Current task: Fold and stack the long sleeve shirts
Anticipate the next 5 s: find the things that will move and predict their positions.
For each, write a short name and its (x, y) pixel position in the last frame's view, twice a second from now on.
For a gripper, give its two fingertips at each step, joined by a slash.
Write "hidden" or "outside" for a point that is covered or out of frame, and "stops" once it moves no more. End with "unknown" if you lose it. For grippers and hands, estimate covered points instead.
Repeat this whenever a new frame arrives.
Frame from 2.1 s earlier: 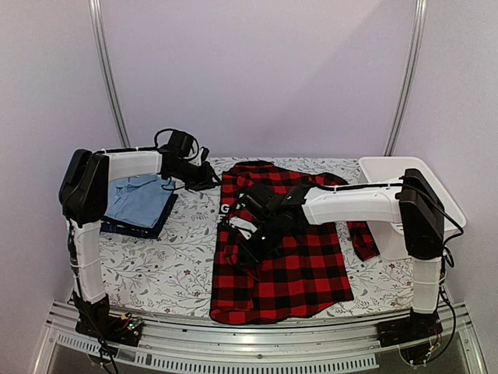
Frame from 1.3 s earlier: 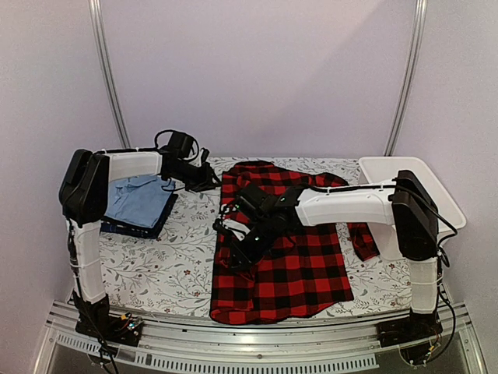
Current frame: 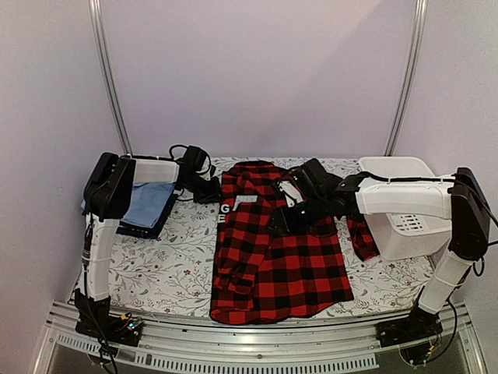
red and black plaid shirt: (280, 245) (269, 235) (260, 228) (259, 228) (258, 229) (254, 234) (253, 235) stops
robot's left gripper: (221, 200)/(224, 199) (213, 192)/(213, 192) (198, 185)/(205, 182) (224, 196)/(230, 195) (212, 248)/(217, 247) (205, 254)/(211, 253) (209, 237)/(215, 235) (211, 230)/(217, 229) stops
robot's right gripper: (266, 230)/(279, 227) (280, 216)/(295, 215) (290, 226)/(304, 225) (296, 254)/(303, 253) (297, 277)/(303, 276) (296, 289)/(303, 287) (324, 233)/(340, 234) (343, 238)/(359, 239) (353, 239)/(354, 239) (302, 221)/(308, 220) (300, 231)/(318, 229)

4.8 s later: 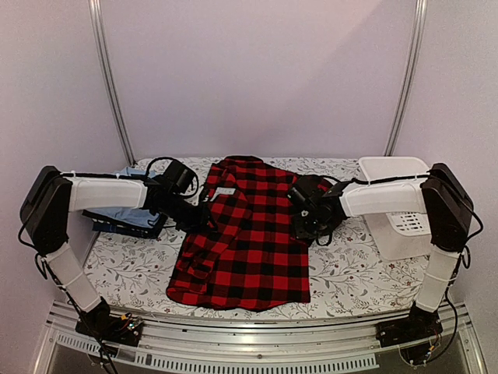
robot's left gripper: (212, 230)/(218, 229) (212, 230)/(218, 229) (213, 230)/(219, 228) (251, 205)/(260, 206) (280, 199)/(291, 206) (281, 199)/(296, 216) (278, 191)/(294, 211) (280, 195)/(295, 219) (277, 191)/(290, 213) (279, 191)/(290, 210) (286, 202)/(287, 203)
robot's right gripper: (297, 232)/(315, 229) (302, 237)/(319, 237) (303, 237)/(313, 239) (312, 225)/(312, 225) (302, 203)/(303, 203) (296, 202)/(297, 203) stops

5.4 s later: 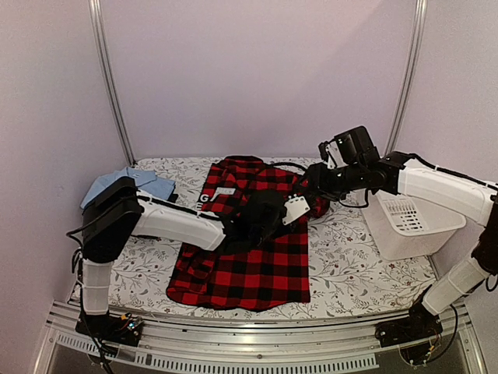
red and black plaid shirt: (248, 236) (247, 236) (246, 237) (246, 237) (257, 234) (265, 231) (265, 230) (265, 230) (265, 229) (263, 223) (253, 219)
robot's left gripper: (287, 203)/(287, 203) (237, 165)/(237, 165) (222, 181)/(222, 181) (227, 169)/(227, 169) (239, 158)/(239, 158) (246, 151)/(246, 151) (249, 148)/(249, 147) (251, 141)/(251, 141) (251, 140)/(251, 140) (251, 121)/(251, 121) (216, 107)/(216, 107)
robot's right gripper: (296, 187)/(310, 192) (310, 165)/(336, 173) (304, 194)/(326, 198) (299, 220)/(311, 222) (313, 212)/(313, 212) (311, 219)/(324, 222) (325, 252)/(339, 254) (335, 280)/(343, 282) (334, 283)/(339, 284) (335, 266)/(335, 266) (306, 263)/(306, 263)

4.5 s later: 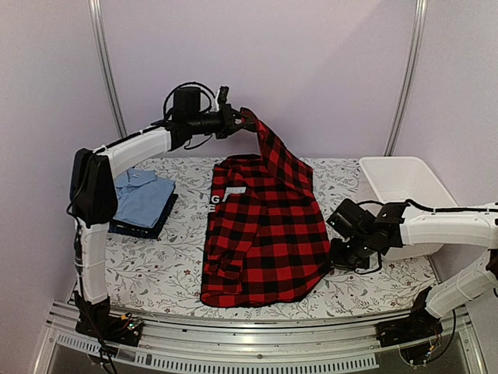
red and black plaid shirt: (263, 222) (252, 218) (249, 221) (248, 222) (248, 221) (248, 221) (248, 221) (247, 222) (246, 223) (245, 225) (245, 230)
robot's left gripper: (251, 120)/(251, 120) (213, 107)/(213, 107) (195, 117)/(195, 116) (192, 100)/(192, 100) (197, 93)/(197, 93) (204, 77)/(204, 77) (205, 78)/(205, 78) (204, 83)/(204, 83) (201, 117)/(201, 117) (183, 116)/(183, 116) (181, 156)/(181, 155)
robot's right gripper: (334, 265)/(334, 265) (304, 264)/(304, 264) (289, 272)/(289, 272) (280, 279)/(280, 279) (268, 280)/(268, 280) (274, 286)/(274, 286) (269, 283)/(269, 283) (262, 283)/(262, 283) (261, 263)/(275, 259) (281, 210)/(295, 212) (260, 189)/(266, 190)

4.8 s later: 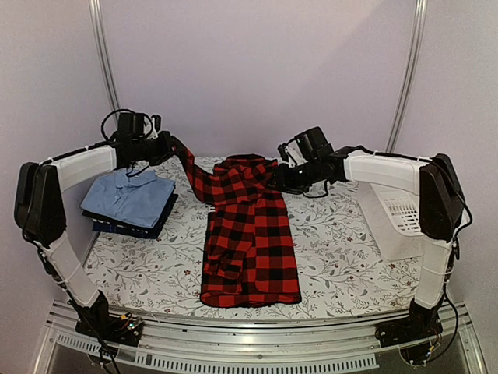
robot's left gripper: (180, 147)/(181, 147) (183, 153)/(183, 153) (211, 170)/(211, 170) (232, 197)/(232, 197) (260, 215)/(260, 215) (267, 216)/(268, 216) (263, 233)/(272, 234) (228, 204)/(235, 201) (238, 182)/(243, 180) (237, 186)/(243, 184) (239, 189)/(243, 187)
robot's right gripper: (266, 186)/(276, 189) (254, 196)/(255, 196) (252, 202)/(252, 202) (261, 195)/(265, 196) (285, 192)/(292, 193) (290, 186)/(298, 188) (292, 204)/(303, 205) (283, 213)/(293, 213) (270, 194)/(279, 195) (258, 173)/(262, 174) (253, 179)/(255, 180)

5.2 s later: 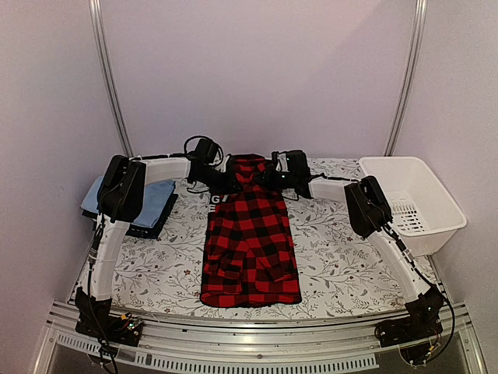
robot's left gripper: (238, 191)/(242, 190) (238, 196)/(238, 196) (234, 200)/(234, 200) (226, 199)/(229, 197) (239, 165)/(242, 164) (246, 183)/(247, 183) (233, 166)/(240, 162) (235, 170)/(240, 167) (224, 234)/(230, 232) (204, 258)/(210, 256) (201, 267)/(210, 263)
robot's right gripper: (255, 177)/(256, 179) (258, 173)/(260, 175) (258, 174)/(259, 176) (258, 176)/(259, 177) (266, 155)/(268, 156) (282, 169)/(284, 170) (287, 181)/(290, 183) (287, 188)/(291, 189) (290, 244)/(299, 244) (297, 256)/(307, 259) (292, 260)/(302, 263)

